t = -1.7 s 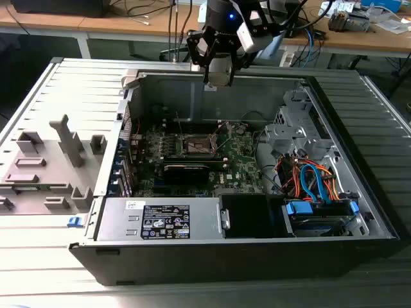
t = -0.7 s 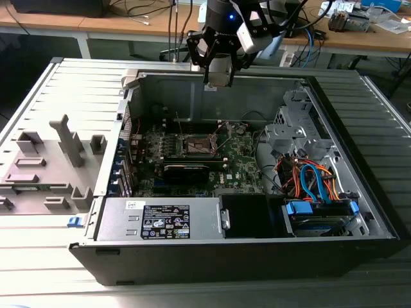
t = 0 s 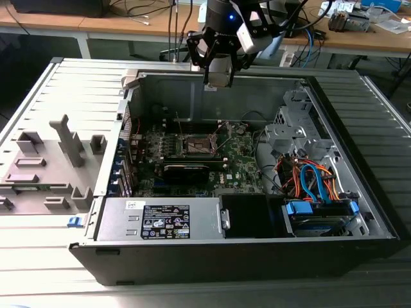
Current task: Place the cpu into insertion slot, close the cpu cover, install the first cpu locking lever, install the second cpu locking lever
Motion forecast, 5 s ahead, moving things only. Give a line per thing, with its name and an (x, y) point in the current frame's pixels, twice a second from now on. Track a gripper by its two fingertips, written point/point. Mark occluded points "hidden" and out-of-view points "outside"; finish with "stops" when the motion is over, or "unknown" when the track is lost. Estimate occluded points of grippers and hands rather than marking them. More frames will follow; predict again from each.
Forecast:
square silver cpu: (218, 80) (218, 82) (218, 83) (218, 85) (217, 87) (217, 88) (217, 89) (217, 90) (216, 92) stops
gripper: (228, 84)/(207, 83) (228, 85)/(207, 83) (227, 87)/(207, 86) (227, 88)/(207, 86) (227, 91)/(207, 90) (227, 92)/(207, 91) (227, 93)/(207, 92) (226, 95)/(206, 94) stops

